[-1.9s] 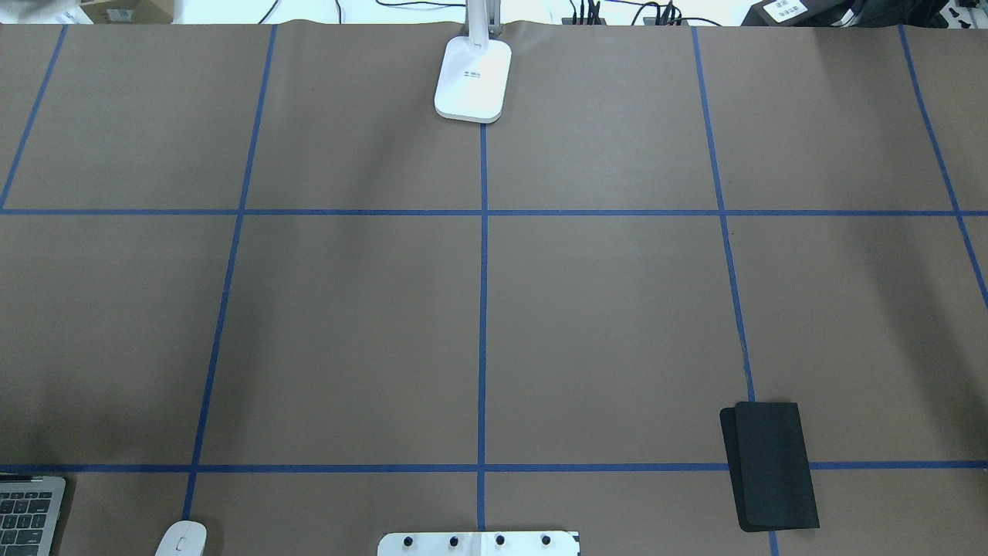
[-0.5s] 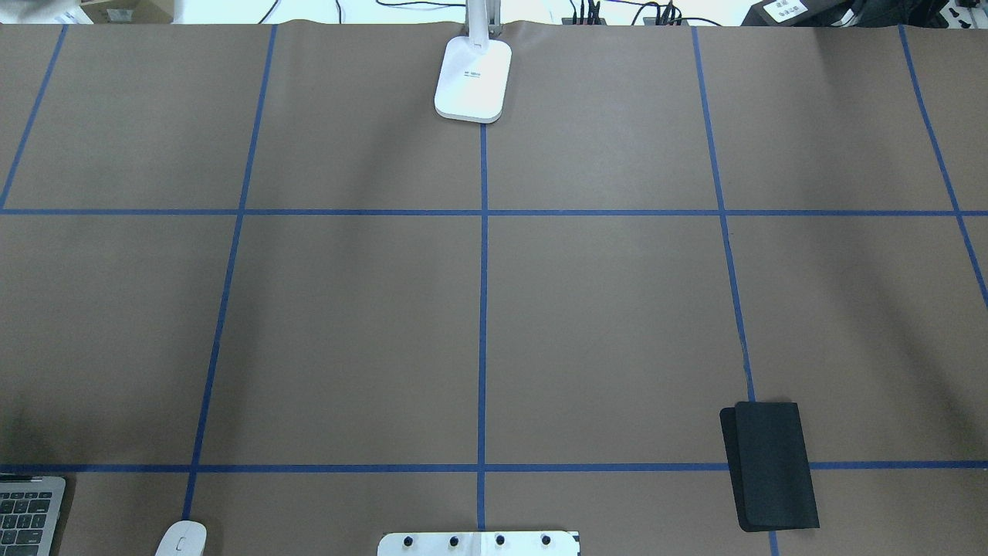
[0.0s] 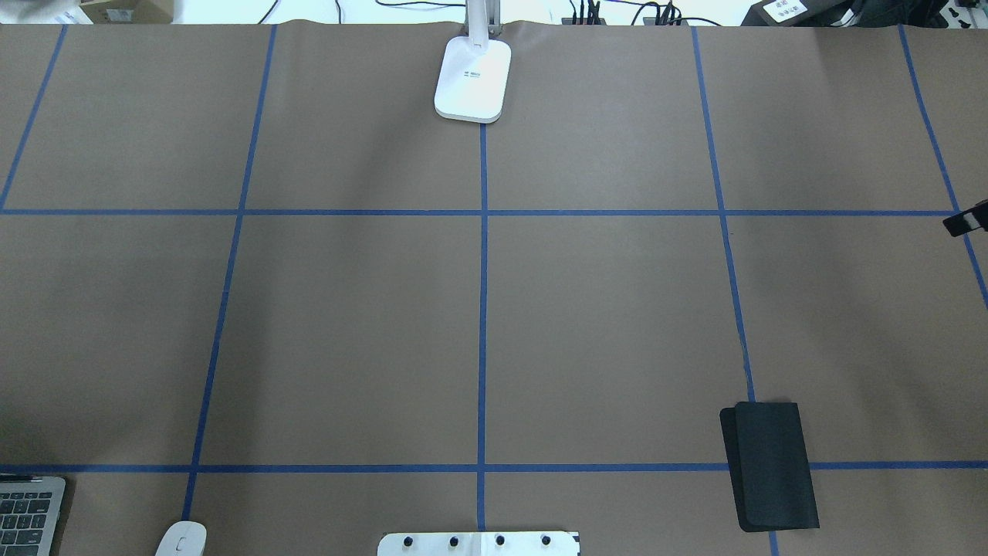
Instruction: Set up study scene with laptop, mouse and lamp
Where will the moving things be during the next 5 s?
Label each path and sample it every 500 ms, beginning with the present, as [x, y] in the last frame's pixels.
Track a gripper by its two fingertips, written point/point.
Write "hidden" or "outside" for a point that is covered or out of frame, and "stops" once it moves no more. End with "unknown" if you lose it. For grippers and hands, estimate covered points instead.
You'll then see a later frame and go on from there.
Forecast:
robot's right gripper: [942, 232]/[986, 205] [898, 255]/[942, 228] stops

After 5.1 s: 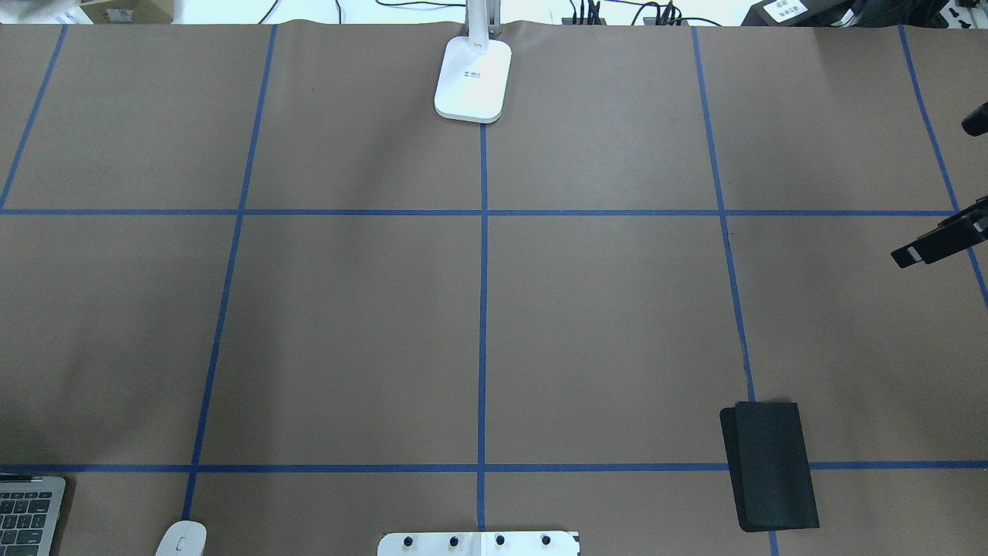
gray laptop: [22, 516] [22, 516] [22, 516] [22, 515] [22, 514] [22, 513] [22, 511] [22, 510] [23, 504] [24, 495] [26, 486]

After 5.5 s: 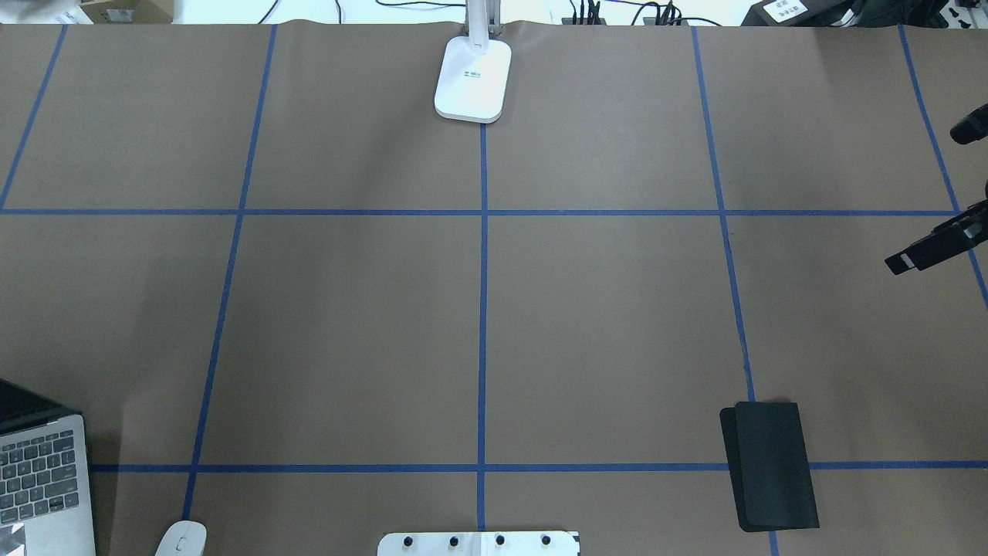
gray laptop: [28, 476] [42, 375] [106, 320] [173, 269] [233, 226] [267, 208] [301, 190] [320, 184] [327, 186] [334, 188] [341, 193]
robot's left gripper: outside outside outside [91, 156]/[91, 159] [190, 115]/[190, 119] [238, 79]/[238, 83] [269, 74]/[269, 77] [309, 92]/[309, 95] [313, 87]/[312, 90] [322, 88]/[322, 91] [327, 96]/[326, 99]
robot's right gripper: [891, 266]/[935, 239] [890, 267]/[934, 241] [890, 267]/[935, 242] [889, 266]/[937, 246] [894, 266]/[943, 249] [895, 261]/[946, 246] [892, 248]/[943, 235] [890, 245]/[942, 232] [889, 244]/[941, 231] [889, 243]/[940, 231] [880, 236]/[931, 224]

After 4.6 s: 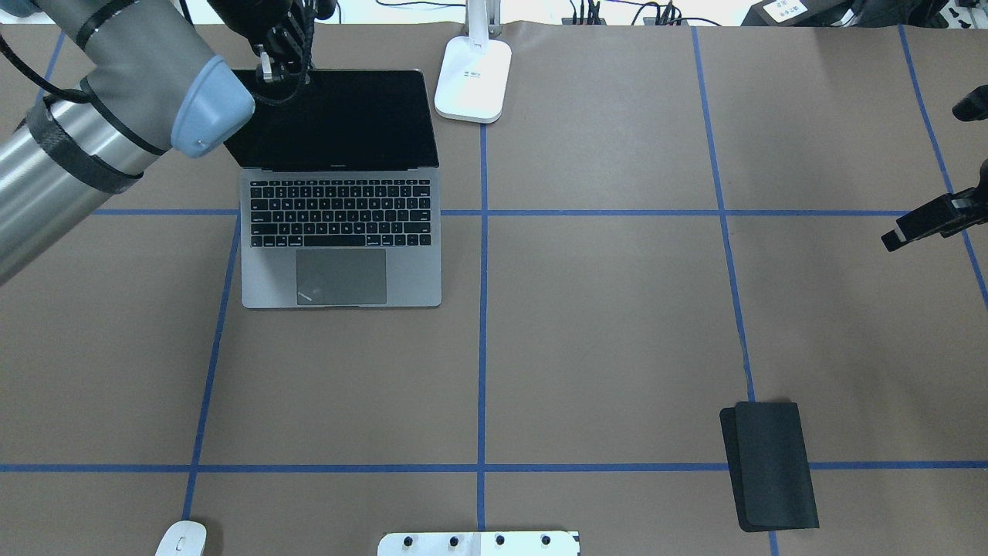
gray laptop: [335, 188] [342, 194] stops
robot's left gripper: [324, 90]/[324, 93] [326, 96]/[326, 99] [330, 103]/[329, 106] [341, 110]/[341, 114] [333, 64]/[332, 114] [253, 94]/[277, 150] [151, 188]/[205, 218] [139, 284]/[204, 294] [143, 318]/[209, 325] stops
robot's right gripper: [888, 243]/[939, 230] [878, 234]/[929, 222] [872, 227]/[924, 216] [872, 226]/[924, 215] [870, 223]/[921, 212] [836, 249]/[889, 246] [758, 329]/[814, 328] [767, 410]/[821, 406] [773, 447]/[828, 441] [774, 473]/[829, 465] [772, 489]/[825, 480]

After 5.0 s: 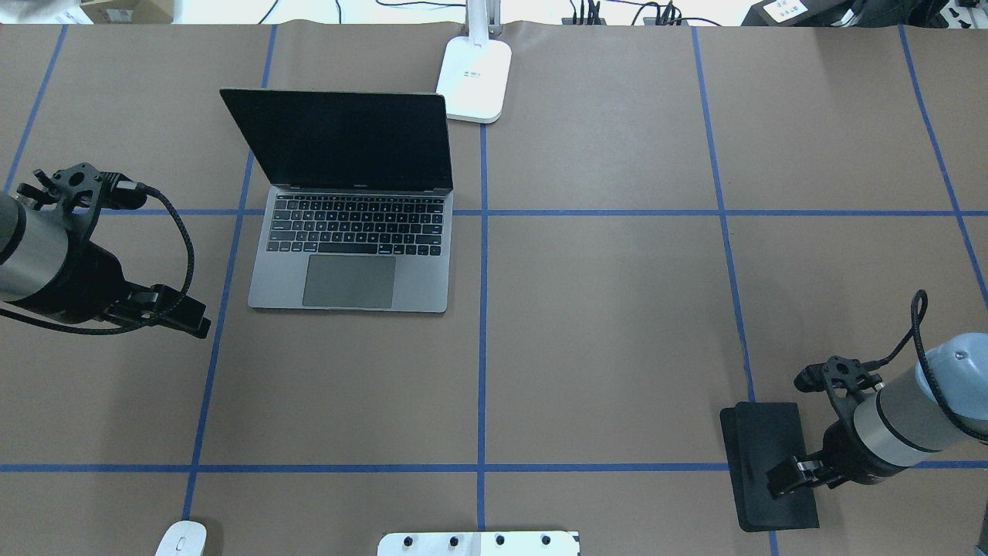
black mouse pad: [769, 466] [769, 466] [769, 466] [767, 466] [762, 460] [751, 441] [758, 381] [695, 303] [627, 239] [595, 204] [563, 169]
robot's left gripper: [139, 321]/[205, 329] [136, 323]/[201, 331] [135, 324]/[201, 332] [135, 324]/[201, 332] [130, 327]/[196, 336] [123, 331]/[190, 339] [100, 334]/[170, 337] [84, 358]/[153, 355] [74, 384]/[145, 379] [101, 432]/[172, 428] [112, 470]/[182, 471]
robot's right gripper: [773, 488]/[826, 479] [774, 499]/[819, 490] [778, 507]/[821, 498] [785, 507]/[817, 501] [797, 503]/[803, 502] [790, 482]/[794, 481] [790, 416]/[794, 415] [722, 312]/[726, 311] [653, 247]/[657, 245] [612, 206]/[617, 204] [584, 164]/[589, 163]

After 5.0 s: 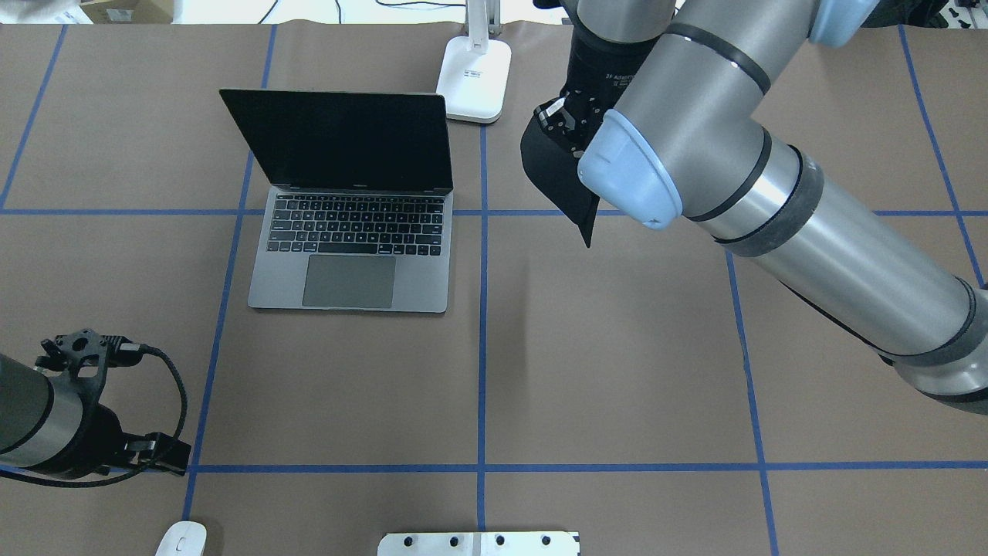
black mouse pad: [562, 168] [578, 179] [572, 254] [570, 270] stops
robot's left gripper: [112, 469]/[182, 470] [113, 479]/[183, 481] [116, 492]/[186, 496] [116, 508]/[186, 514] [122, 522]/[190, 530] [134, 528]/[197, 536] [136, 545]/[198, 554] outside outside stops
robot's right gripper: [584, 165]/[588, 164] [603, 168]/[609, 167] [588, 170]/[643, 157] [578, 167]/[652, 147] [583, 178]/[652, 151] [582, 183]/[648, 154] [578, 189]/[645, 158] [577, 192]/[643, 161] [577, 198]/[643, 166] stops

